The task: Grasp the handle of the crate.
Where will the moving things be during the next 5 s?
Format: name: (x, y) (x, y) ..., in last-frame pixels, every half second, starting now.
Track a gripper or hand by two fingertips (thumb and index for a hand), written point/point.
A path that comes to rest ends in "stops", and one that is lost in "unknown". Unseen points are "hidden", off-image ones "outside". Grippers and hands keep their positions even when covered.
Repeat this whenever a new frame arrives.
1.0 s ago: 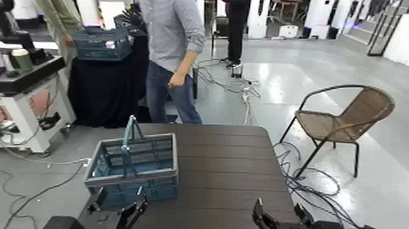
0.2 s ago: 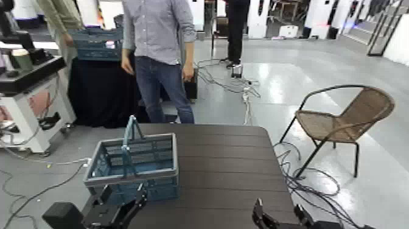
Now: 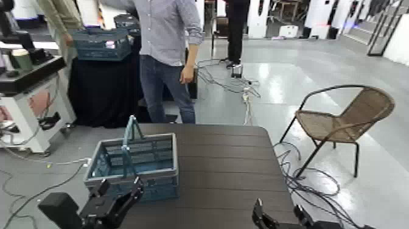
blue plastic crate with grey rim and handle: (133, 169) (133, 169) (133, 169) (133, 169) (133, 169) (133, 169) (133, 169) (133, 169) (134, 168) (140, 167) (152, 165)
left gripper: (105, 181)/(139, 179) (97, 166)/(127, 163) (94, 158)/(120, 150) (100, 154)/(120, 144) (106, 151)/(120, 137) (112, 148)/(120, 131) (119, 146)/(124, 129) (124, 140)/(129, 130) (129, 137)/(131, 132) (136, 137)/(137, 134) (146, 139)/(148, 136)
right gripper: (259, 200)/(297, 206) (259, 200)/(297, 206) (258, 201)/(297, 206) (256, 200)/(295, 205) (254, 199)/(293, 204) (252, 198)/(291, 202) (250, 197)/(289, 201) (249, 195)/(287, 199) (249, 194)/(287, 199) (251, 196)/(289, 200) (254, 197)/(292, 202)
hand (person in grey shirt) on the right: (181, 80)/(183, 83) (187, 83)/(190, 86) (181, 83)/(183, 86) (181, 82)/(183, 85) (181, 81)/(183, 85) (182, 81)/(184, 84) (185, 80)/(188, 84) (189, 79)/(191, 82) (193, 77)/(194, 80) stops

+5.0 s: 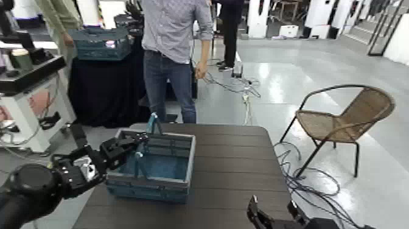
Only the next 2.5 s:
blue plastic crate with grey rim and handle: (152, 165) (158, 177) (164, 193) (197, 211) (199, 217) (202, 220)
left gripper: (146, 139)/(148, 136) (155, 146)/(157, 142) (164, 157)/(166, 153) (194, 177)/(195, 173) (203, 189)/(201, 185) (206, 191)/(204, 187)
right gripper: (254, 197)/(292, 202) (257, 196)/(295, 203) (259, 195)/(298, 203) stops
hand (person in grey shirt) on the right: (195, 76)/(196, 79) (194, 77)/(196, 80) (196, 77)/(197, 80) (194, 74)/(196, 78) (184, 68)/(187, 71) (193, 75)/(195, 78)
hand (person in grey shirt) on the left: outside outside outside outside (123, 69)/(121, 77) (130, 68)/(130, 75)
hand (person in pale green): (73, 42)/(73, 46) (72, 32)/(74, 36) (68, 12)/(70, 15) outside outside outside

